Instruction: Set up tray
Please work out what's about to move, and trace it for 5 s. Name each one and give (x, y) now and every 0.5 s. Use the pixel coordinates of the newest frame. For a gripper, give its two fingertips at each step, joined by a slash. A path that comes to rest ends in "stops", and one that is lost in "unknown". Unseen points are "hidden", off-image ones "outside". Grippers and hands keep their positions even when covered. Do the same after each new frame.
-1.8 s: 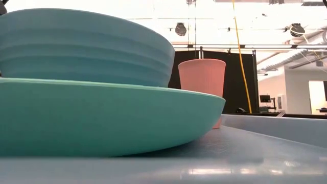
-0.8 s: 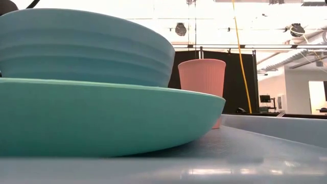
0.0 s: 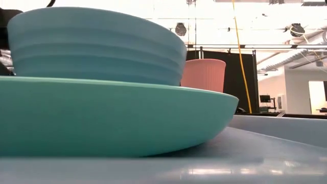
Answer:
green plate: (105, 117) (114, 116) (122, 116) stops
blue ribbed bowl: (97, 58) (106, 56) (113, 56) (113, 56) (113, 56) (113, 56) (113, 56) (113, 56) (109, 54) (90, 51) (76, 49)
left gripper: (25, 90)/(12, 92) (35, 88)/(22, 91) (43, 87)/(30, 90) (45, 85)/(30, 90) (47, 83)/(30, 91) (47, 83)/(29, 91) (47, 83)/(29, 91) (47, 83)/(29, 91) (46, 83)/(29, 91) (46, 79)/(30, 87) (66, 63)/(52, 70)
right gripper: outside outside (131, 7)/(135, 2) (110, 12)/(114, 5) (89, 17)/(94, 9) (69, 20)/(75, 11) (59, 26)/(64, 15) (54, 33)/(59, 23) (49, 36)/(55, 27) (41, 37)/(46, 28) (47, 29)/(52, 20)

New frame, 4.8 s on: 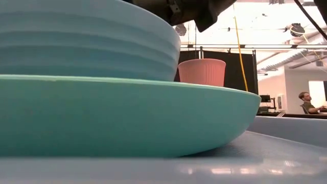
left gripper: (46, 77)/(31, 84) (97, 43)/(84, 49) (115, 26)/(102, 30) (137, 23)/(128, 30) (159, 21)/(154, 31) (181, 19)/(179, 32) (202, 40)/(198, 48) (224, 61)/(217, 65) (216, 50)/(211, 53) (178, 26)/(174, 27) (142, 10)/(137, 10)
right gripper: (36, 37)/(41, 28) (64, 18)/(69, 8) (155, 5)/(152, 0) outside outside outside outside outside outside (315, 9)/(313, 2) (259, 24)/(258, 16)

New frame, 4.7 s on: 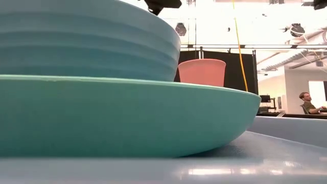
fork with wooden handle: (256, 123) (256, 123) (256, 123) (256, 123) (256, 123) (256, 123) (256, 123) (252, 123) (252, 123) (237, 114) (223, 90)
left gripper: (157, 15)/(152, 14) (132, 6)/(127, 7) outside outside outside outside outside outside outside outside outside
right gripper: (315, 9)/(313, 2) (222, 35)/(222, 26) (234, 82)/(234, 78) (241, 96)/(234, 94) (246, 111)/(234, 109) (247, 120)/(235, 118) (246, 124)/(235, 122) (242, 126)/(237, 125) (241, 126)/(237, 125) (231, 116)/(228, 114) (223, 92)/(221, 90)

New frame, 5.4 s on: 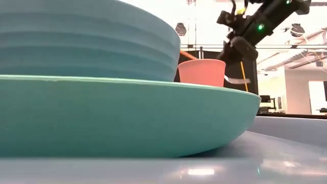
pink cup: (202, 93) (202, 93) (202, 93) (201, 93) (198, 93) (196, 93) stops
fork with wooden handle: (209, 67) (198, 54) (189, 51) (182, 49) hidden (175, 52) (175, 46) (175, 44) (176, 43) (177, 42) (172, 34)
right gripper: (209, 68)/(208, 66) (200, 56)/(200, 53) (191, 55)/(191, 52) (183, 55)/(182, 52) (175, 60)/(174, 56) (175, 57)/(174, 53) (175, 50)/(175, 46) (175, 49)/(175, 45) (176, 49)/(175, 44) (176, 48)/(175, 43) (173, 41)/(173, 34)

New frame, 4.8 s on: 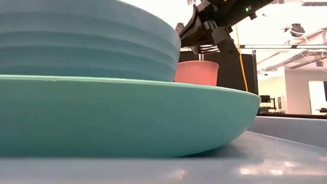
fork with wooden handle: (178, 41) (164, 28) (156, 28) (154, 28) (136, 13) hidden hidden hidden hidden hidden hidden
right gripper: (175, 47)/(175, 40) (172, 35)/(173, 26) (178, 33)/(182, 19) (188, 35)/(193, 20) (194, 28)/(199, 15) (182, 20)/(185, 13) (179, 13)/(182, 10) (188, 5)/(193, 3) (186, 4)/(191, 3) (183, 6)/(187, 5) (182, 11)/(185, 10)

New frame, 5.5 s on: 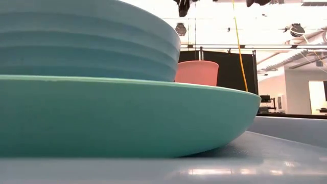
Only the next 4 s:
right gripper: (180, 16)/(184, 16) (177, 15)/(181, 14) (169, 13)/(173, 12) (152, 11)/(156, 10) (135, 9)/(139, 8) (121, 19)/(125, 18) (109, 36)/(113, 36) (98, 51)/(102, 51) (86, 64)/(91, 64)

